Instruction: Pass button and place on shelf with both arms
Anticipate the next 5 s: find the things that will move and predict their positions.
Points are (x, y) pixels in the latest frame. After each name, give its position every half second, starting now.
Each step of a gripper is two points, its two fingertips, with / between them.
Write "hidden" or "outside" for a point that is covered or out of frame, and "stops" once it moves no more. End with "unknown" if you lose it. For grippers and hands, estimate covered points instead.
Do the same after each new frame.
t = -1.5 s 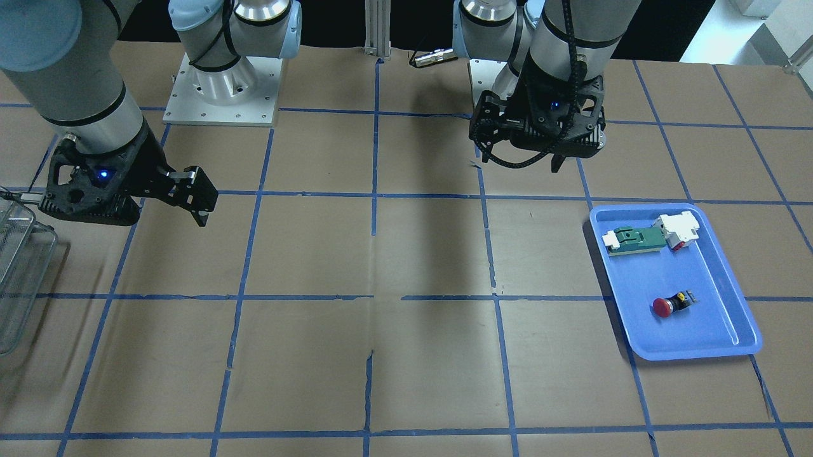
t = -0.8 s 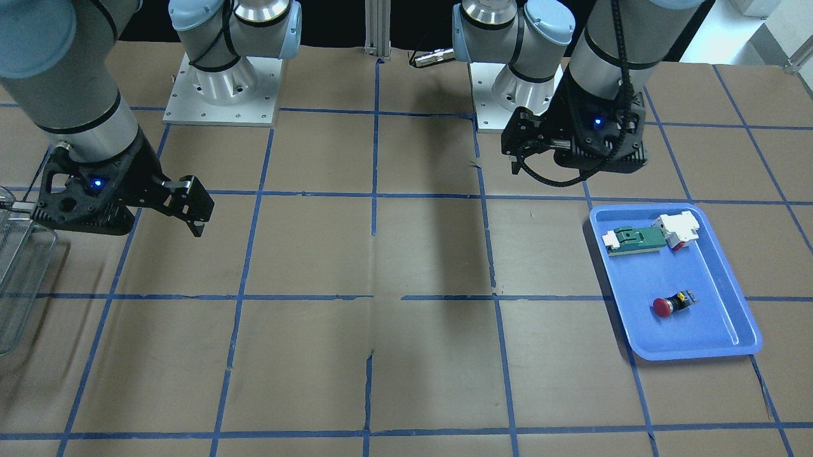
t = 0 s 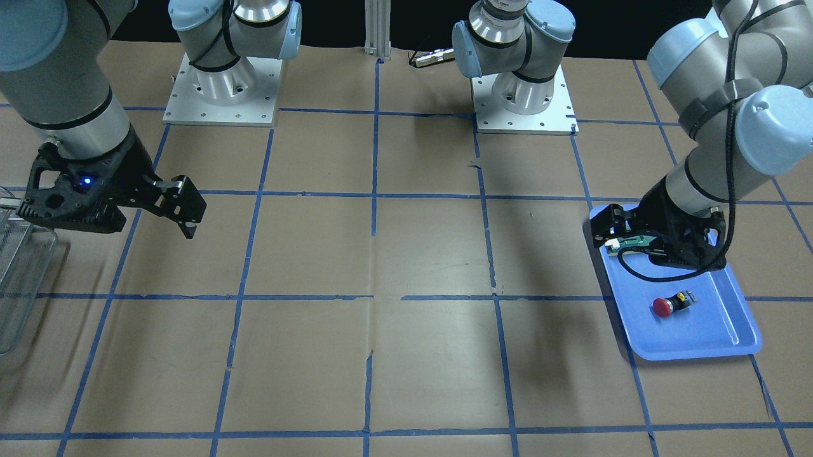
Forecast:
red push button: (673, 303) (673, 303) (673, 303) (673, 303) (670, 298) (644, 291) (552, 283) (443, 260) (340, 230) (306, 209) (279, 191)
robot's left gripper: (649, 250)/(598, 243) (698, 289)/(653, 260) (717, 321)/(681, 283) (695, 325)/(666, 290) (678, 308)/(667, 294) (663, 297)/(654, 283) (575, 296)/(571, 280) (438, 279)/(437, 262) (330, 240)/(332, 222) (287, 213)/(290, 195) (281, 207)/(284, 188)
robot's right gripper: (189, 233)/(125, 226) (187, 231)/(122, 224) (195, 225)/(132, 217) (240, 202)/(179, 201) (252, 183)/(190, 190) (253, 181)/(191, 191) (245, 189)/(183, 199) (239, 190)/(176, 204) (229, 192)/(167, 208) (226, 169)/(165, 196) (220, 106)/(169, 150)

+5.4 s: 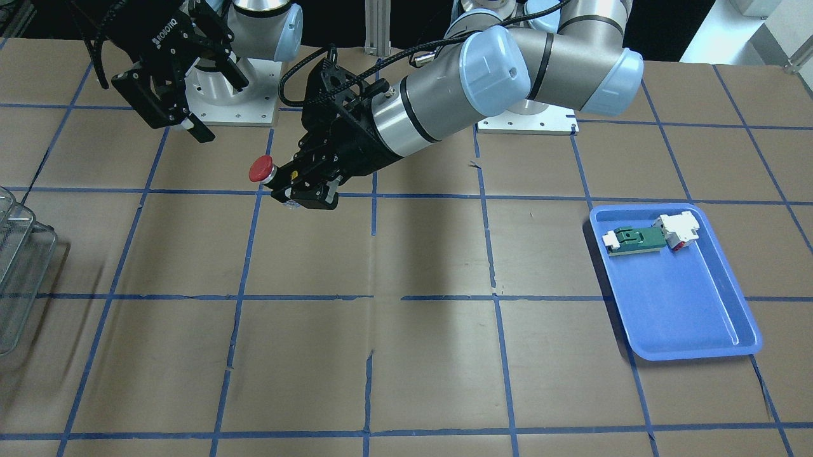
red push button: (274, 180) (272, 169) (270, 159) (268, 148) (267, 144) (266, 140) (264, 138) (260, 138) (256, 137) hidden hidden
robot's left gripper: (275, 195)/(279, 177) (270, 181)/(274, 163) (269, 171)/(272, 153) (268, 165)/(271, 146) (267, 163)/(270, 144) (267, 157)/(270, 139) (266, 155)/(269, 136) (269, 156)/(272, 131) (288, 163)/(292, 111) (365, 192)/(353, 140) (432, 179)/(402, 132)
robot's right gripper: (243, 89)/(210, 139) (239, 106)/(212, 157) (252, 107)/(227, 159) (258, 105)/(231, 159) (266, 103)/(240, 156) (275, 104)/(253, 155) (274, 120)/(262, 146) (270, 119)/(259, 143) (263, 123)/(251, 146) (95, 169)/(73, 189) outside

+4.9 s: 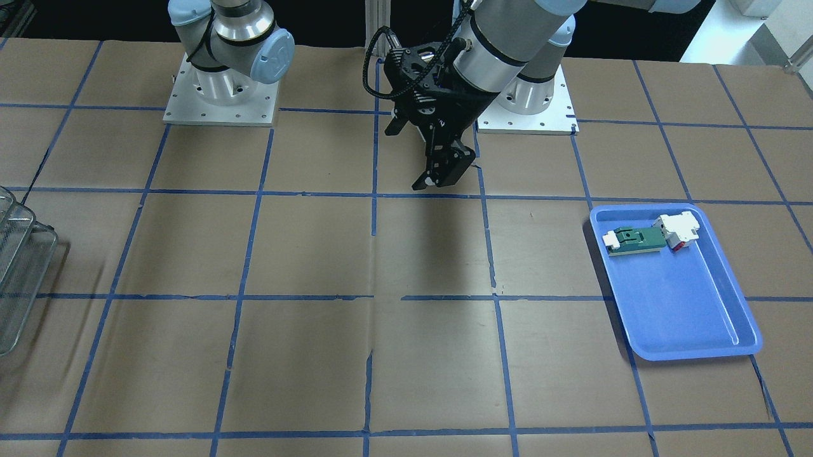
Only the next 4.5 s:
robot's left gripper: (417, 186)/(391, 136) (479, 168)/(437, 130) (540, 169)/(482, 152) (554, 165)/(495, 159) stops
robot's right gripper: outside outside outside outside outside (51, 210)/outside (132, 210)/(63, 221) (151, 214)/(84, 208) (173, 191)/(110, 180) (213, 172)/(152, 165)

